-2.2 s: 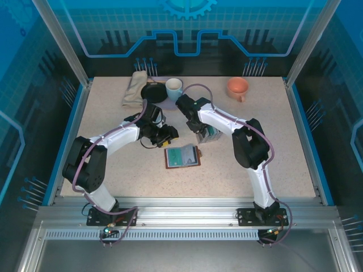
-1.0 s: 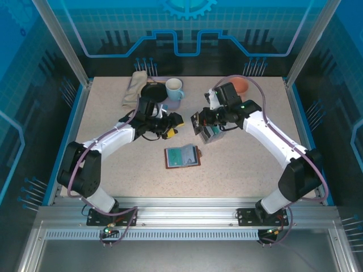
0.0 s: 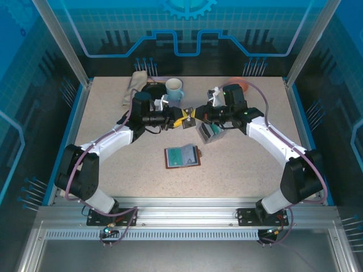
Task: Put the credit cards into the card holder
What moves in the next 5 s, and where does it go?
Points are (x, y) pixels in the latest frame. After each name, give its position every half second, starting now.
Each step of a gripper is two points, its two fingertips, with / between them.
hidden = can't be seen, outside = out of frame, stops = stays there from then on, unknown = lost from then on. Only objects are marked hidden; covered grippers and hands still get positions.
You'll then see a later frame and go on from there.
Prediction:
black VIP credit card: (188, 118) (189, 117) (189, 116) (189, 118) (185, 129) (179, 146) (179, 152) (178, 155) (182, 155) (185, 155) (187, 155)
robot's left gripper: (186, 119)/(187, 116) (187, 116)/(187, 116) (187, 116)/(187, 114) (186, 119)/(187, 116) (186, 121)/(186, 120) (175, 146)/(175, 146) (176, 153)/(176, 153) (175, 156)/(175, 156) (179, 156)/(179, 155) (181, 156)/(182, 155) (185, 157)/(187, 156)
robot's right gripper: (193, 116)/(193, 116) (191, 116)/(193, 117) (193, 115)/(193, 115) (193, 118)/(193, 118) (194, 118)/(195, 119) (192, 146)/(203, 147) (191, 154)/(204, 151) (193, 157)/(204, 154) stops

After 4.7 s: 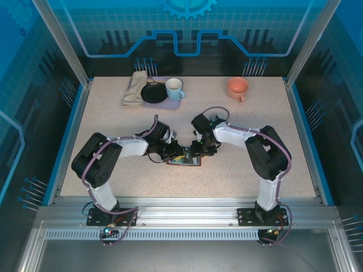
robot's left gripper: (183, 157)/(184, 156) (183, 157)/(187, 155) (183, 156)/(188, 153) (183, 155)/(191, 151) (179, 152)/(189, 148) (181, 149)/(190, 146) (183, 152)/(189, 149) (187, 150)/(193, 148) (177, 141)/(186, 137) (187, 136)/(197, 131) (188, 137)/(198, 132)
robot's right gripper: (194, 156)/(203, 156) (195, 155)/(204, 155) (198, 155)/(202, 155) (199, 155)/(201, 155) (198, 155)/(202, 155) (198, 154)/(201, 154) (198, 154)/(201, 154) (198, 154)/(202, 154) (205, 130)/(216, 130) (211, 121)/(221, 118) (204, 125)/(212, 122)

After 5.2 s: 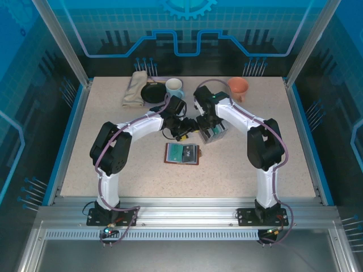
plain black credit card: (206, 131) (206, 131) (206, 131) (207, 131) (205, 127) (202, 122) (198, 118) (198, 117) (197, 120) (194, 131) (191, 145)
robot's left gripper: (188, 137)/(197, 132) (184, 140)/(193, 134) (184, 139)/(193, 133) (183, 139)/(193, 134) (183, 139)/(193, 134) (179, 132)/(189, 123) (192, 120)/(196, 113) (194, 114)/(194, 113) (193, 114)/(193, 112) (160, 145)/(167, 138) (160, 156)/(167, 149)
robot's right gripper: (204, 128)/(212, 124) (204, 131)/(211, 126) (206, 129)/(211, 125) (208, 126)/(210, 125) (208, 127)/(209, 127) (212, 120)/(212, 120) (203, 115)/(203, 116) (204, 116)/(205, 117) (201, 116)/(201, 116) (191, 136)/(191, 136) (189, 146)/(189, 146)

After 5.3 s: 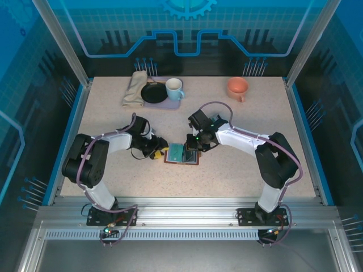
brown leather card holder: (182, 154) (184, 154) (184, 154) (187, 152) (189, 153) stops
black VIP credit card: (189, 154) (191, 154) (191, 154) (193, 154) stops
plain black credit card: (189, 152) (189, 152) (189, 152) (190, 152) (185, 150) (181, 147) (179, 148) (181, 148) (180, 149) (180, 149) (185, 151)
robot's left gripper: (163, 154)/(168, 149) (167, 150)/(169, 148) (167, 153)/(172, 148) (171, 148)/(172, 146) (174, 147)/(174, 146) stops
robot's right gripper: (189, 149)/(190, 149) (190, 149)/(190, 149) (190, 148)/(190, 148) (191, 149)/(191, 149) (193, 148)/(193, 148) (188, 137)/(188, 137) (182, 139)/(183, 139) (186, 138)/(186, 138) (184, 139)/(185, 139) (183, 140)/(183, 140) (189, 141)/(189, 141)

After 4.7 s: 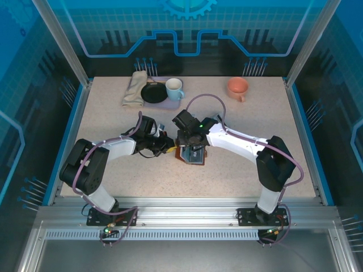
plain black credit card: (181, 150) (187, 152) (180, 152) (182, 152) (186, 152) (190, 152) (189, 154) (188, 155) (185, 155) (183, 155) (182, 156)
robot's left gripper: (176, 147)/(176, 147) (174, 149)/(174, 149) (172, 153)/(172, 153) (170, 156)/(170, 156) stops
robot's right gripper: (186, 140)/(186, 140) (192, 144)/(192, 144) (181, 148)/(181, 148) (183, 137)/(183, 137) (188, 151)/(188, 151) (192, 151)/(192, 151) (190, 151)/(190, 151) (190, 153)/(190, 153) (188, 155)/(188, 155) (185, 154)/(190, 155) (188, 156)/(189, 156)

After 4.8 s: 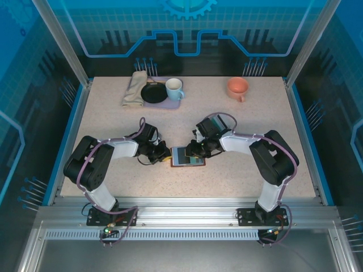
brown leather card holder: (188, 156) (188, 156) (187, 157) (186, 157) (186, 157) (186, 157) (185, 158) (195, 158) stops
robot's left gripper: (171, 157)/(171, 157) (171, 157)/(171, 157) (170, 155)/(170, 155) (169, 154)/(170, 154) (169, 155)/(170, 154) (169, 155)/(169, 155) (169, 154)/(169, 154) (191, 152)/(191, 152) (197, 161)/(205, 160) (178, 150)/(187, 147) (181, 160)/(188, 158)
robot's right gripper: (187, 155)/(191, 156) (184, 156)/(186, 156) (197, 146)/(207, 145) (203, 153)/(215, 152) (197, 154)/(207, 152) (202, 155)/(205, 155) (204, 155)/(204, 155) (201, 153)/(201, 153) (209, 154)/(209, 154) stops

